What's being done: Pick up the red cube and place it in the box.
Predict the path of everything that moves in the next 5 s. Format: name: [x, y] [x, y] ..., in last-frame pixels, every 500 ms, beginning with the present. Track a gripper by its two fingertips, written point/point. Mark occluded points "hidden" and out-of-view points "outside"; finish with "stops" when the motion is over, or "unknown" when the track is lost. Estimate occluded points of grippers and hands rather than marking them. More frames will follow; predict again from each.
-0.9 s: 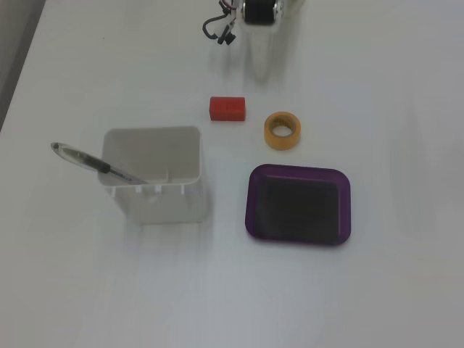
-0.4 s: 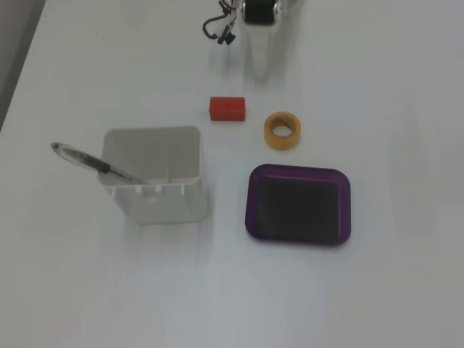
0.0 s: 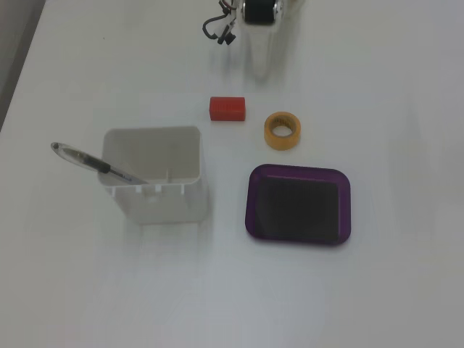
red cube: [228, 109] [228, 109] [228, 109] [228, 109] [228, 109] [228, 109] [230, 107] [281, 84] [340, 85] [314, 144] [290, 182]
gripper: [257, 73]/[257, 73] [257, 73]/[257, 73] [254, 77]/[254, 77] [222, 62]/[217, 61] [216, 76]/[207, 93] [221, 93]/[215, 117] [222, 106]/[221, 114] [254, 93]/[254, 97] [333, 95]/[335, 98] [294, 178]/[294, 182] [287, 185]/[286, 189]

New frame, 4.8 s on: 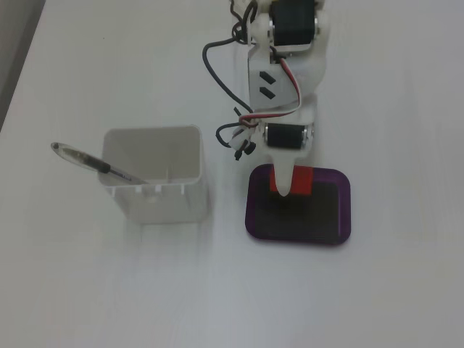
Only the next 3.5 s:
red cube: [291, 180] [288, 185] [286, 190] stops
gripper: [286, 185]/[286, 189] [284, 185]/[284, 189] [283, 180]/[283, 188] [282, 170]/[282, 182] [292, 64]/[293, 69] [282, 16]/[282, 18] [278, 62]/[277, 63] [275, 80]/[275, 84]

